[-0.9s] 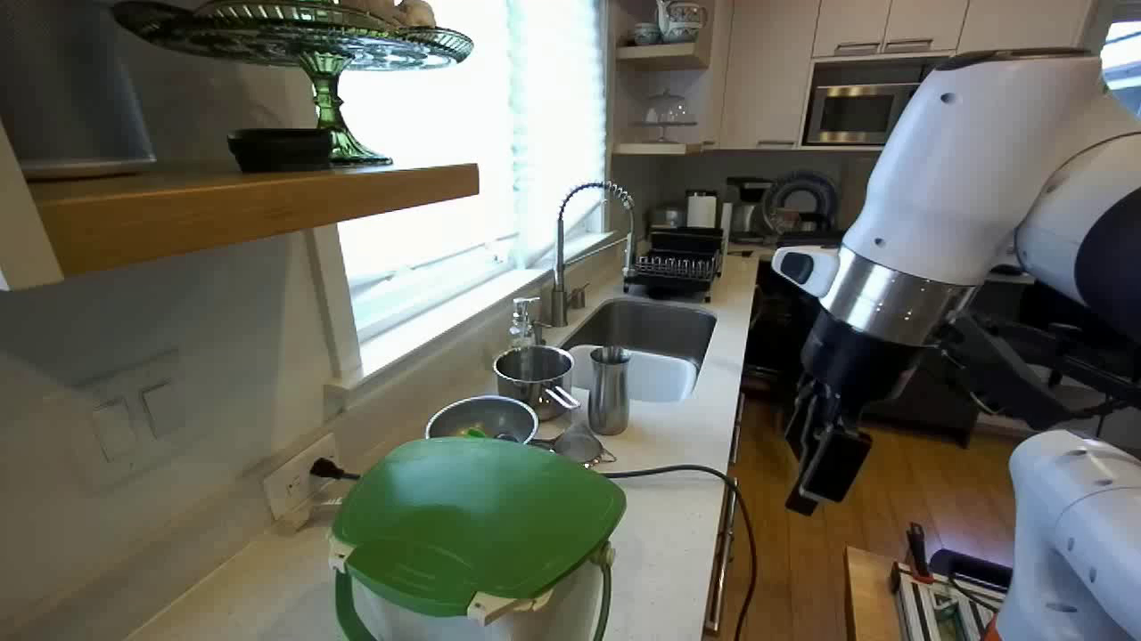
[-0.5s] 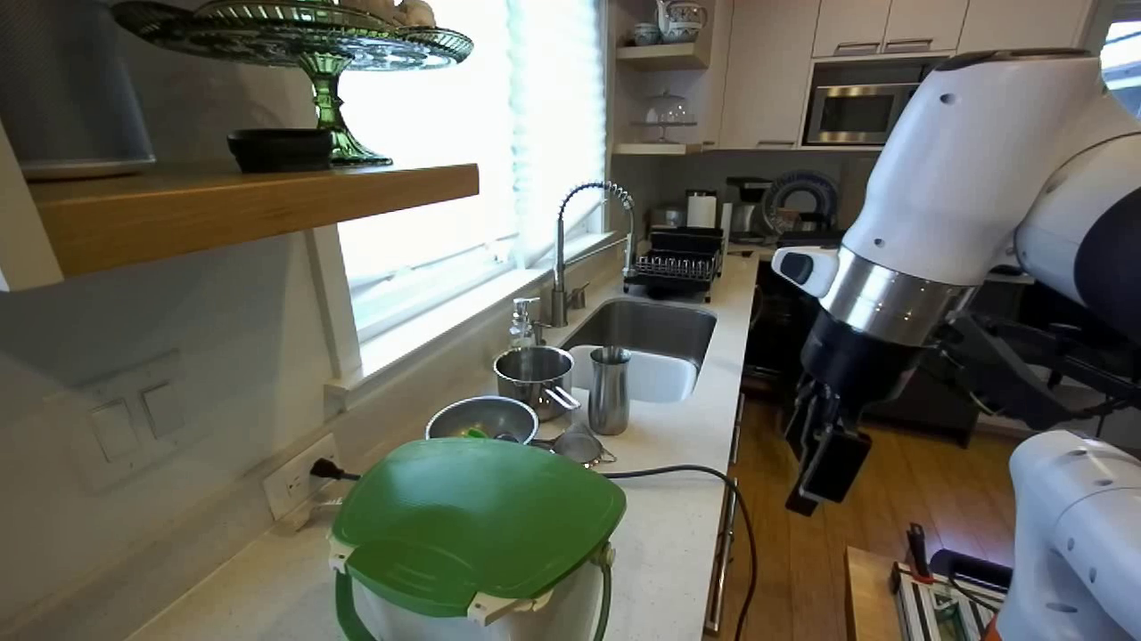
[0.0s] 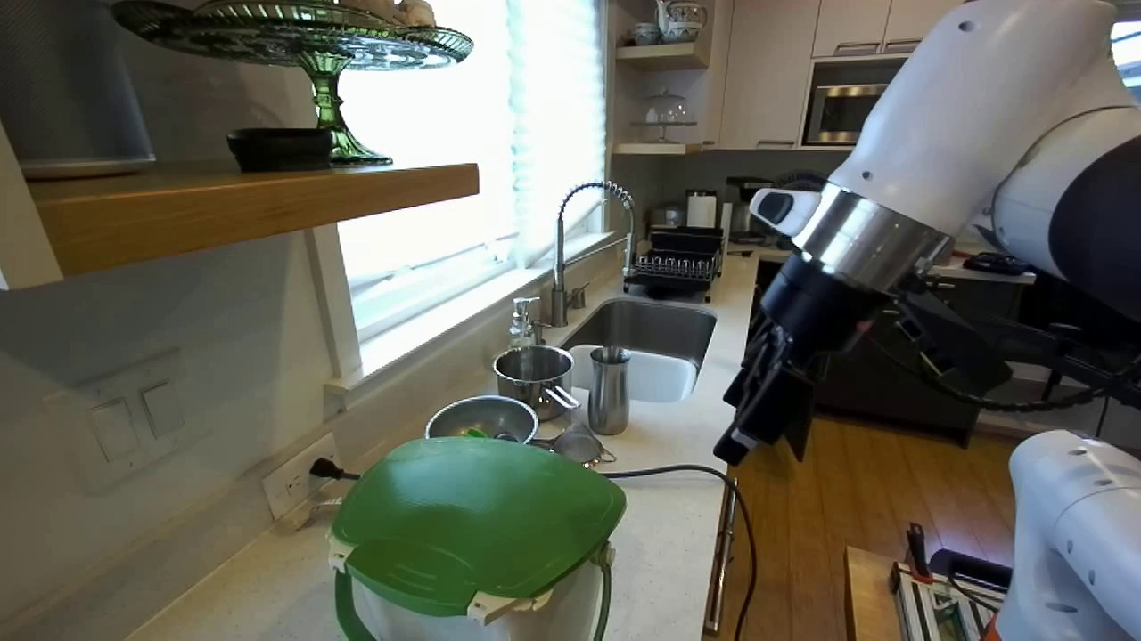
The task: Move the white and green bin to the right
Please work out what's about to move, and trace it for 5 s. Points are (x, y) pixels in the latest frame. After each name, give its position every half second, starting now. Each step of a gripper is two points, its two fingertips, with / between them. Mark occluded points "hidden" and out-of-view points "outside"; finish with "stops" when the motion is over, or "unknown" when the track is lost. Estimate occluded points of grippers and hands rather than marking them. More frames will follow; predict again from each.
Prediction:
white bin with green lid: (476, 563) (476, 563) (476, 563) (476, 563) (476, 563) (476, 563) (476, 563) (476, 563) (486, 560) (498, 556) (505, 550)
gripper: (727, 405)/(719, 456) (659, 391)/(642, 435) (607, 414)/(582, 464) (553, 457)/(518, 519) (508, 484)/(470, 559) (485, 500)/(445, 588) (475, 512)/(436, 610) (483, 511)/(450, 611) (517, 503)/(499, 603) (549, 481)/(547, 579) (573, 471)/(588, 563)

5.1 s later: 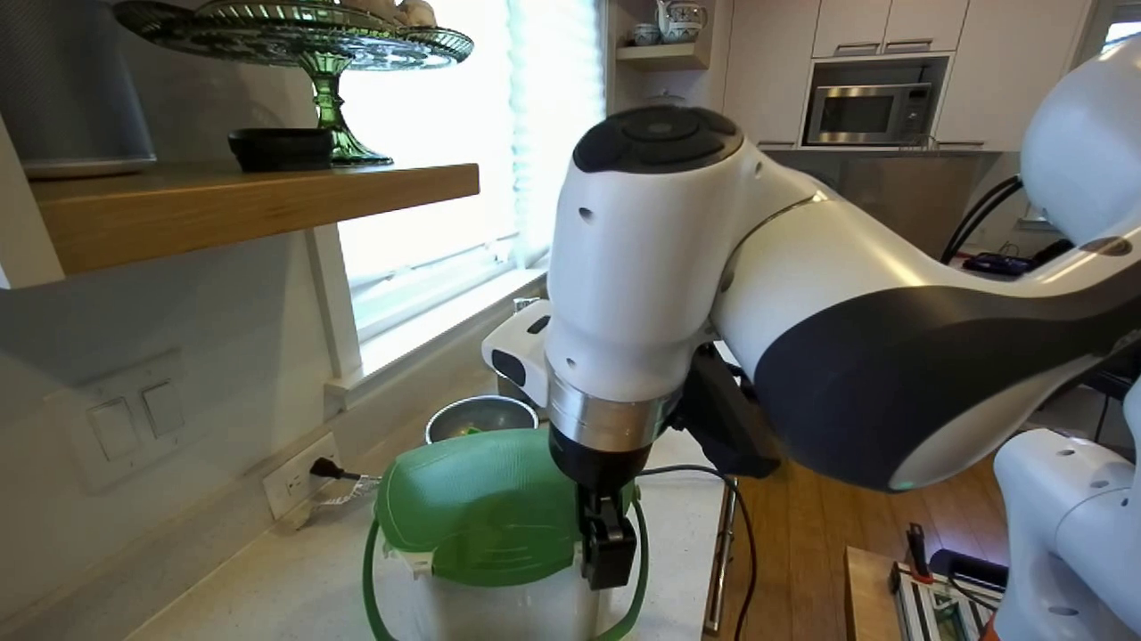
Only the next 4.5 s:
white bin with green lid: (506, 548) (508, 541) (510, 531) (507, 523) (503, 515) (499, 509) (496, 500) stops
gripper: (575, 472)/(592, 562) (558, 465)/(576, 551) (578, 446)/(603, 522) (591, 418)/(615, 485) (596, 403)/(619, 466) (596, 390)/(614, 449) (599, 374)/(612, 429) (601, 368)/(613, 422) (624, 351)/(638, 406) (665, 314)/(662, 359)

